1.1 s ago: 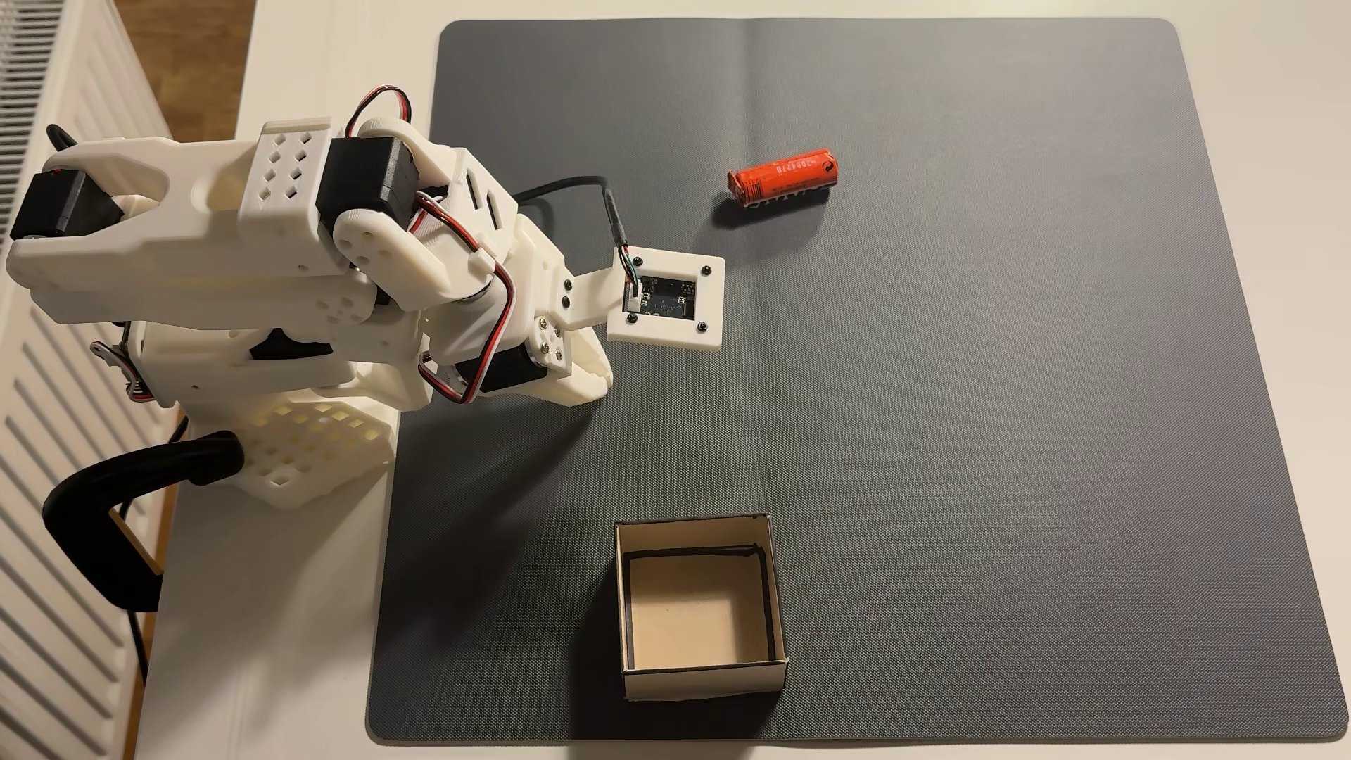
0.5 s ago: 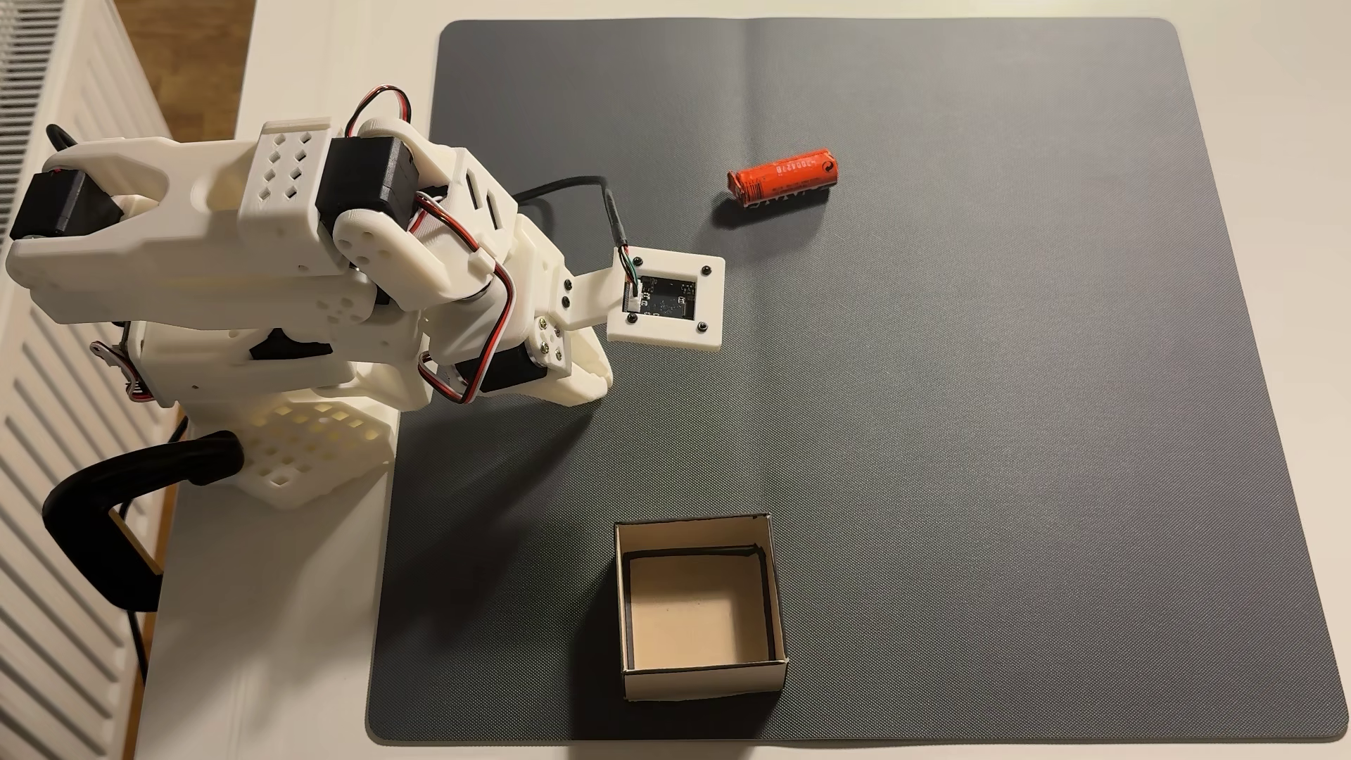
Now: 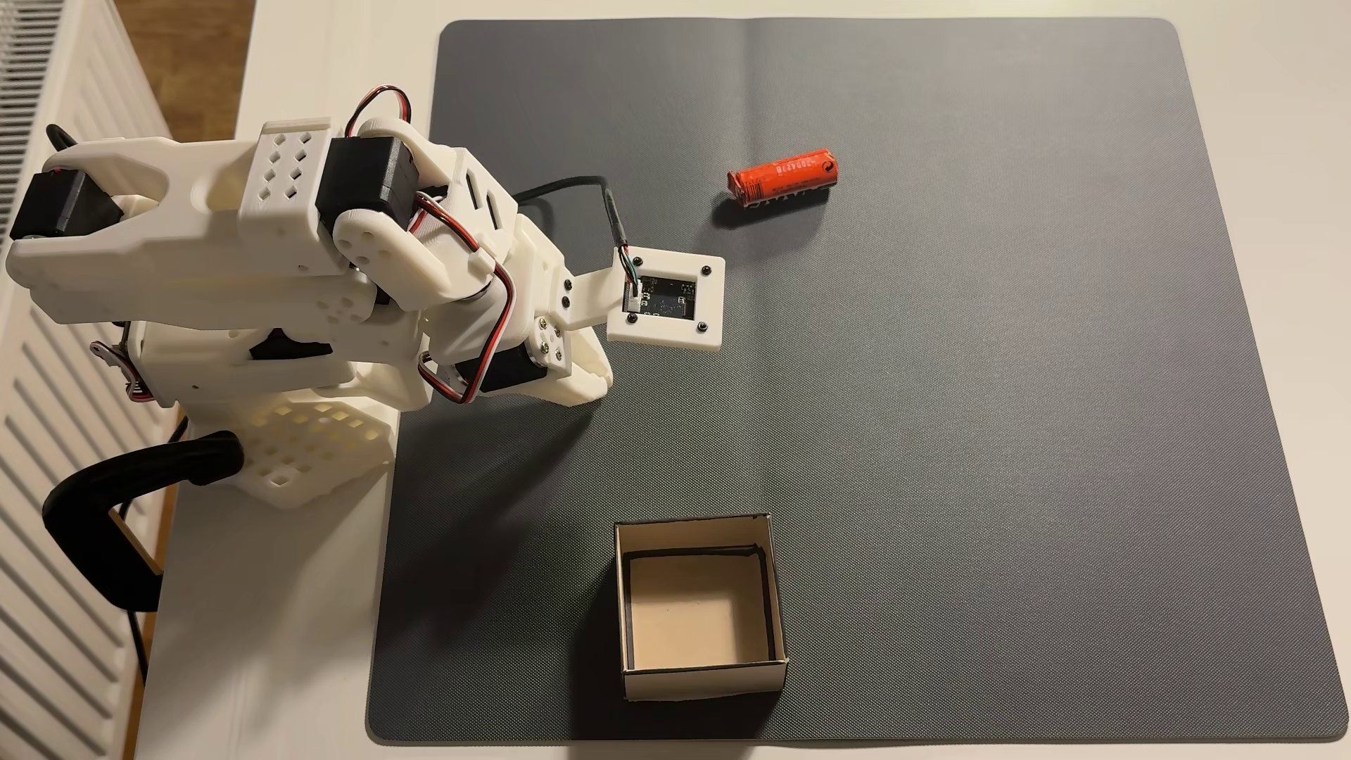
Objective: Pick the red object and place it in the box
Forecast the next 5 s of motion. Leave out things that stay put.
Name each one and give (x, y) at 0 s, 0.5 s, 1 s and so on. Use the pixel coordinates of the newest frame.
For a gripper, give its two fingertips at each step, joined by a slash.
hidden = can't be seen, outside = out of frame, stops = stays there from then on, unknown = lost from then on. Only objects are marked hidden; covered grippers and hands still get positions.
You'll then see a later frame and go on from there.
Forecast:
red cylindrical pack: (783, 179) (783, 179) (783, 179) (783, 179) (783, 179) (783, 179) (783, 179) (783, 179) (780, 173) (780, 167) (780, 217)
gripper: (639, 407)/(639, 407) (645, 405)/(645, 405) (800, 169)/(800, 169) (761, 112)/(761, 112) (746, 138)/(717, 155) (794, 129)/(747, 154) (833, 140)/(784, 163) (820, 161)/(770, 181) (822, 160)/(773, 178) (823, 168)/(806, 175) (866, 161)/(848, 171)

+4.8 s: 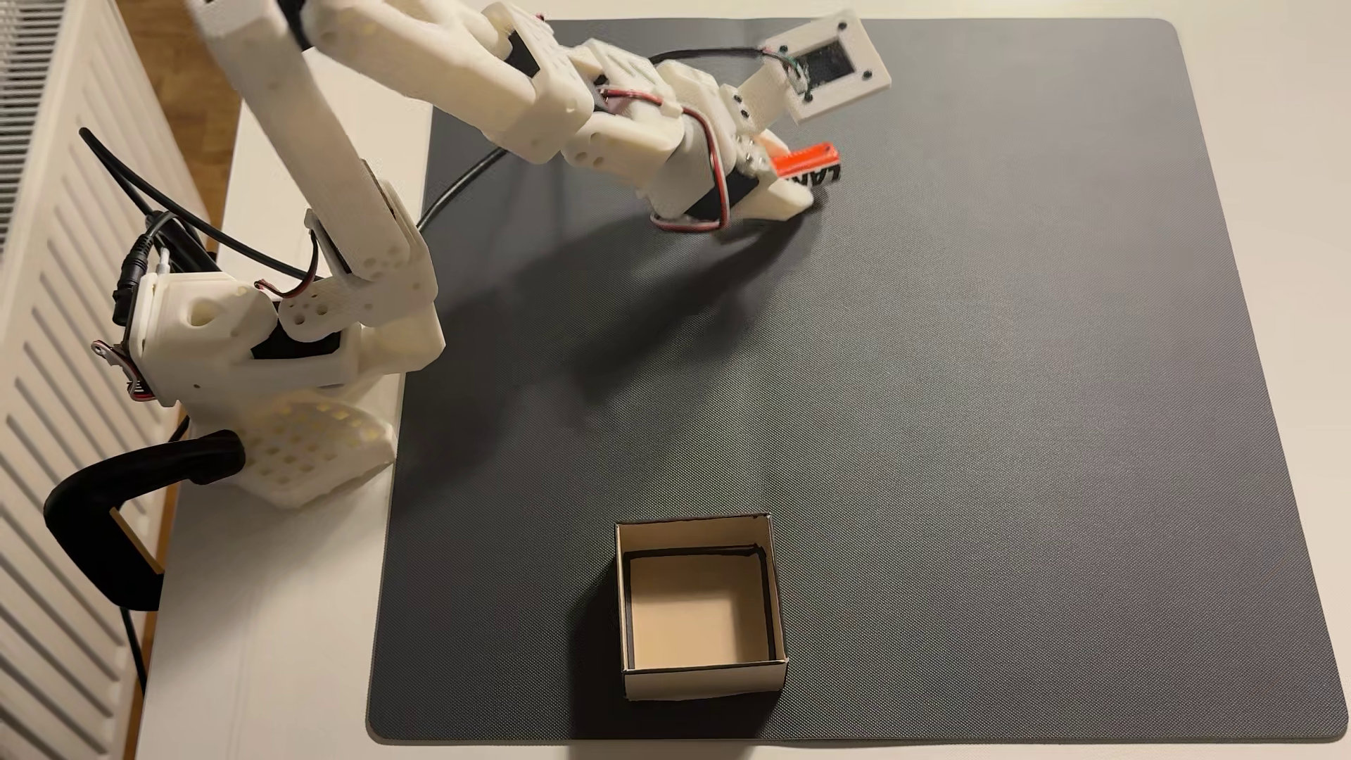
red cylindrical pack: (787, 173) (769, 282) (751, 392) (705, 479) (679, 529) (688, 569) (688, 624) stops
gripper: (837, 173)/(819, 182) (882, 150)/(864, 165) (800, 398)/(784, 407) (726, 515)/(712, 518) (716, 554)/(703, 557) (718, 555)/(698, 559) (763, 447)/(741, 449) (743, 343)/(743, 343) (709, 385)/(709, 385) (641, 407)/(641, 407) (640, 408)/(640, 408)

